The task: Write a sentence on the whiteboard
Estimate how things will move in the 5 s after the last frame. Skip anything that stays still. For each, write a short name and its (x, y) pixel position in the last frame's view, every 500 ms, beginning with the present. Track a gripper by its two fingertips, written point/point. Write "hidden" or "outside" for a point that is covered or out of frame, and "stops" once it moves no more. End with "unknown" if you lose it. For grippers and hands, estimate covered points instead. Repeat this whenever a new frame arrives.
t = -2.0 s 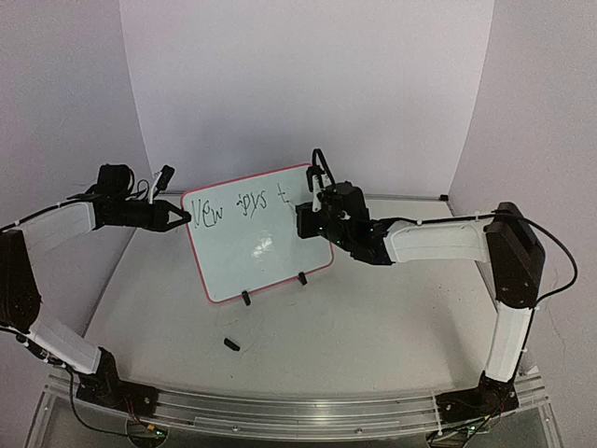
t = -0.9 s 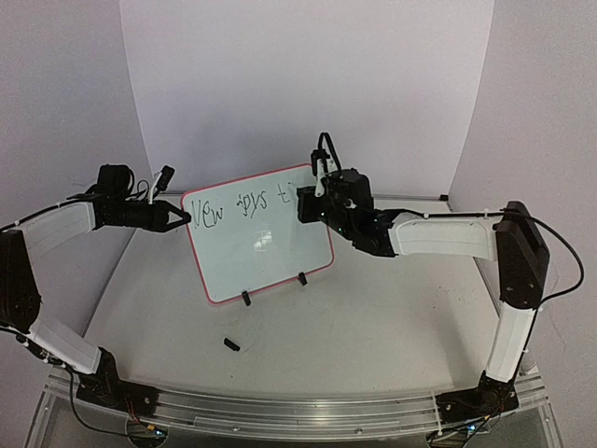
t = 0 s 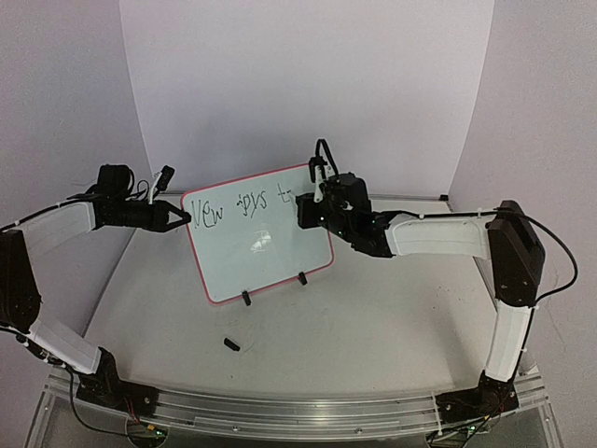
whiteboard marker: (299, 199) (302, 201) (304, 203) (301, 197) (305, 191) (308, 185) (275, 218) (235, 256) (224, 263) stops
right gripper: (297, 196)/(297, 201) (299, 198)/(299, 203) (301, 200)/(301, 204) (298, 194)/(298, 199) (302, 188)/(301, 193) (305, 183)/(304, 187) (271, 216)/(271, 220) (231, 254)/(231, 259) (220, 260)/(220, 265) stops

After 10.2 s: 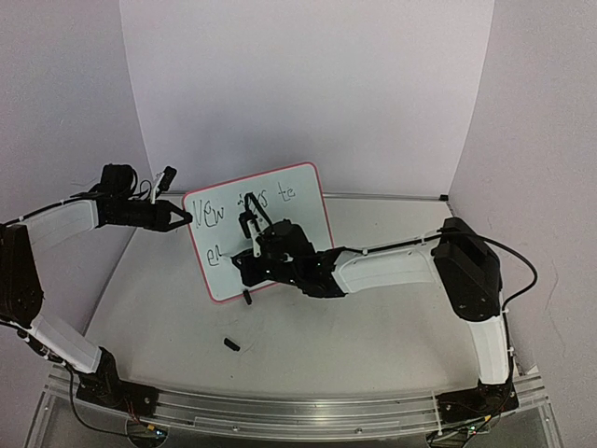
whiteboard marker: (235, 259) (235, 259) (235, 255) (236, 251) (240, 251) (244, 254) (245, 257) (250, 245) (252, 244) (249, 238) (251, 250)
right gripper: (231, 256)/(231, 260) (231, 256)/(231, 260) (231, 252)/(231, 257) (232, 248)/(232, 253) (237, 249)/(237, 253) (240, 251)/(240, 256) (241, 255)/(241, 260) (247, 243)/(247, 247) (248, 242)/(248, 246) (245, 236)/(245, 240) (247, 247)/(247, 252)

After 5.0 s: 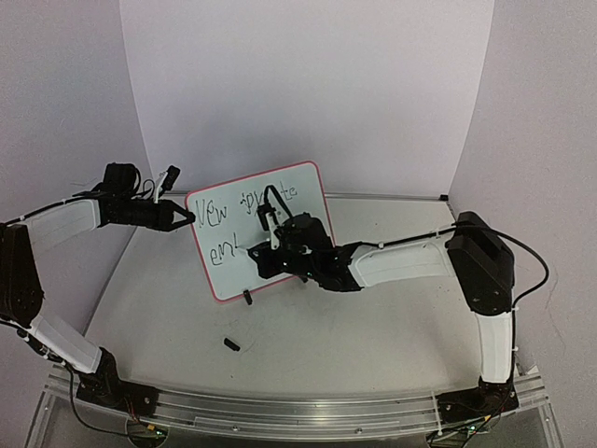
whiteboard marker: (251, 251) (253, 257) (253, 251) (256, 252) (259, 256) (260, 258) (261, 242) (260, 242) (261, 242) (264, 248) (264, 251)
right gripper: (247, 248)/(247, 253) (249, 254)/(249, 259) (250, 248)/(250, 253) (252, 249)/(252, 254) (255, 253)/(255, 258) (256, 255)/(256, 260) (257, 239)/(257, 244) (256, 240)/(256, 244) (257, 239)/(257, 244) (260, 245)/(260, 250) (260, 248)/(260, 253)

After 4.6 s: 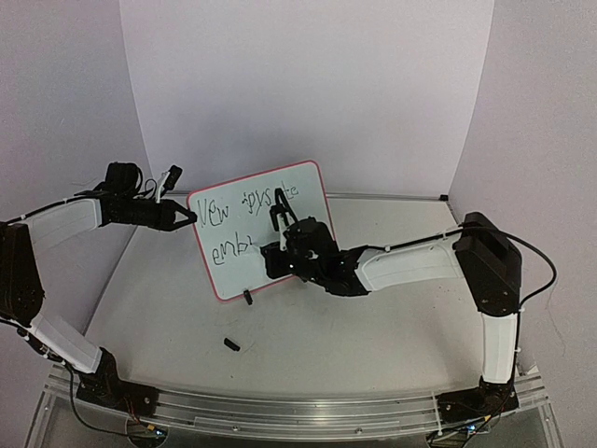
whiteboard marker: (264, 249) (264, 251) (264, 248) (265, 245) (266, 243) (270, 239) (277, 233) (280, 238) (278, 238) (278, 243) (280, 247)
right gripper: (260, 246)/(260, 251) (260, 248)/(260, 253) (261, 245)/(261, 250) (262, 243)/(262, 247) (263, 240)/(263, 245) (267, 236)/(267, 241) (274, 230)/(274, 235) (276, 235)/(276, 240) (275, 236)/(275, 240) (275, 240)/(275, 245) (276, 245)/(276, 249)

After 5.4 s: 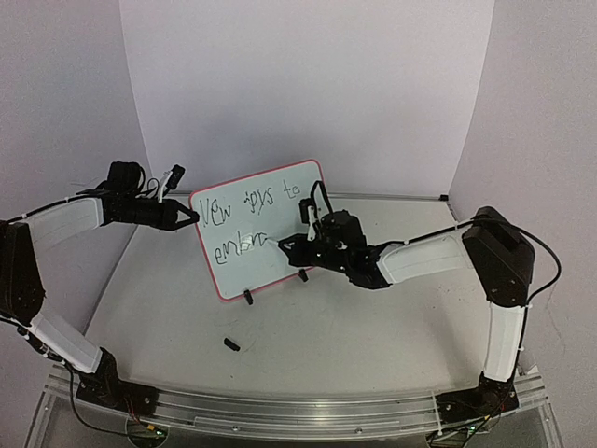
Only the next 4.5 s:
whiteboard marker: (282, 243) (282, 241) (281, 238) (282, 242) (284, 245) (286, 239) (289, 232) (292, 225) (291, 235) (293, 233)
right gripper: (278, 241)/(278, 245) (278, 239)/(278, 244) (278, 235)/(278, 240) (279, 239)/(279, 244) (280, 243)/(280, 247) (283, 236)/(283, 240) (285, 229)/(285, 234) (288, 222)/(288, 227) (287, 233)/(287, 237) (289, 231)/(289, 235)

